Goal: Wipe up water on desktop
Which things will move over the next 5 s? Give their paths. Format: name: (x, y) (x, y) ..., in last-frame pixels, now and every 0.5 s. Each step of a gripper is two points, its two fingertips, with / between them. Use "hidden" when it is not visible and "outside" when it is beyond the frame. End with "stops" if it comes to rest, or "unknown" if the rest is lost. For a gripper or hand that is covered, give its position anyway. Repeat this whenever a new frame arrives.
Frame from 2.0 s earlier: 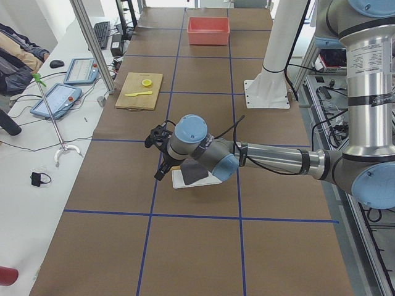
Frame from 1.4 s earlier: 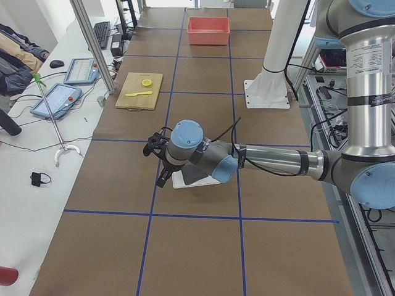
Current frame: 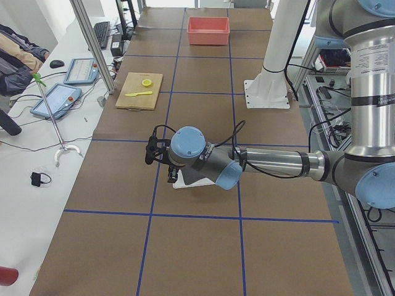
dark grey cloth: (195, 172) (195, 172) (195, 172) (195, 172) (195, 172) (195, 171) (194, 170) (192, 162) (182, 126) (182, 89) (184, 64)
robot's left gripper: (170, 175)/(174, 153) (182, 185)/(181, 163) (190, 190)/(187, 170) (195, 182)/(191, 165) (198, 176)/(194, 161) (197, 173)/(194, 162) (195, 166)/(195, 164) (197, 157)/(197, 157) (184, 115)/(184, 114) (178, 68)/(178, 68) (183, 52)/(183, 52)
robot's right gripper: outside outside (199, 4)/(198, 3) (199, 8)/(198, 6) (199, 9)/(198, 8) (199, 9)/(198, 8) (199, 10)/(198, 8) (199, 10)/(198, 8) (193, 14)/(192, 12) (189, 30)/(189, 28) (196, 47)/(194, 45)

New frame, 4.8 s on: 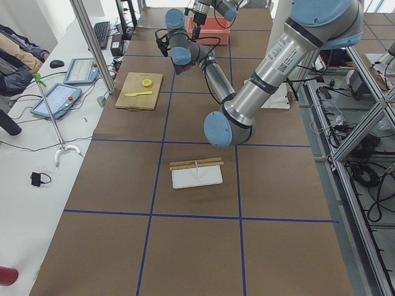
dark grey cloth: (182, 65) (186, 62) (191, 58) (195, 55) (197, 54) (202, 54) (209, 54) (208, 57) (205, 60) (203, 63) (203, 64)
robot's left gripper: (182, 56)/(181, 55) (185, 48)/(185, 48) (189, 48)/(189, 47) (193, 45)/(193, 45) (194, 46)/(194, 45) (192, 52)/(187, 45) (178, 64)/(170, 50) (171, 72)/(163, 57) (172, 70)/(164, 56) (171, 75)/(163, 60) (165, 85)/(159, 69)
robot's right gripper: (193, 44)/(192, 41) (199, 52)/(195, 49) (203, 57)/(199, 53) (203, 57)/(200, 55) (202, 55)/(202, 54) (205, 52)/(205, 52) (212, 59)/(212, 58) (213, 53)/(213, 53) (208, 68)/(208, 67) (207, 67)/(207, 66) (210, 54)/(210, 53)

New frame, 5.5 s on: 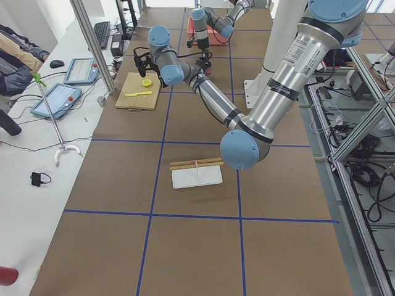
dark grey cloth: (204, 65) (203, 64) (202, 63) (202, 61) (201, 61) (203, 48) (207, 31) (210, 18) (210, 23) (211, 28) (211, 33)
robot's left gripper: (163, 86)/(156, 70) (161, 87)/(155, 71) (157, 93)/(151, 77) (153, 101)/(148, 84) (147, 123)/(147, 106) (146, 153)/(151, 136) (146, 161)/(152, 145) (145, 162)/(151, 145) (147, 163)/(153, 146) (157, 169)/(164, 151) (162, 181)/(169, 161)
robot's right gripper: (208, 66)/(208, 66) (207, 61)/(207, 60) (207, 55)/(207, 54) (207, 60)/(207, 59) (207, 63)/(207, 63) (208, 46)/(208, 46) (212, 22)/(212, 22) (216, 17)/(216, 17) (215, 18)/(215, 14) (212, 13)/(212, 8) (208, 11)/(208, 6)

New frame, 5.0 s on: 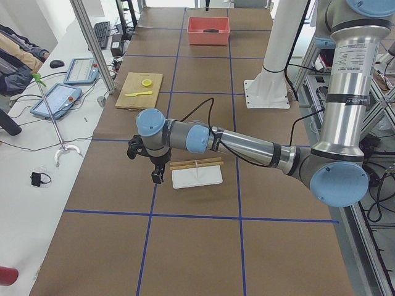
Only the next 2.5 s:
robot's left gripper: (162, 179)/(168, 160) (167, 183)/(174, 163) (161, 186)/(170, 166) (163, 190)/(172, 170) (163, 187)/(172, 168) (167, 185)/(175, 166)

